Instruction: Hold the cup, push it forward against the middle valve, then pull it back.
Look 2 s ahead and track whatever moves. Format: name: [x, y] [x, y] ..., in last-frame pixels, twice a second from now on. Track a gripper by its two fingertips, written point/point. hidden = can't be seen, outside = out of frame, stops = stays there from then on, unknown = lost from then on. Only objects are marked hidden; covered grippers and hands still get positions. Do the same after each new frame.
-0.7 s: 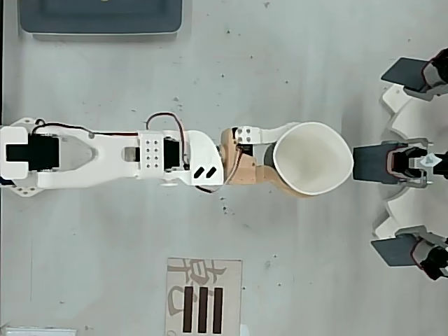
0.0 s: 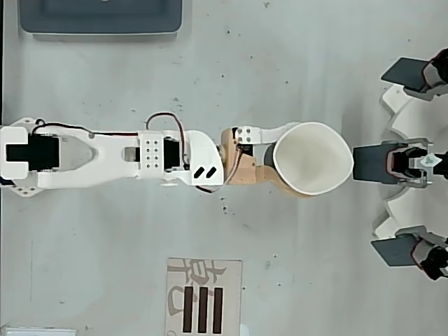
white paper cup: [309, 159] [321, 159] [341, 159] [354, 158] [319, 159]
dark gray valve lever: [379, 164] [379, 164] [385, 164] [394, 164] [379, 164]
white and orange gripper: [310, 128]/[313, 194] [322, 128]/[325, 194] [343, 129]/[346, 193] [357, 128]/[360, 193] [322, 129]/[325, 193]

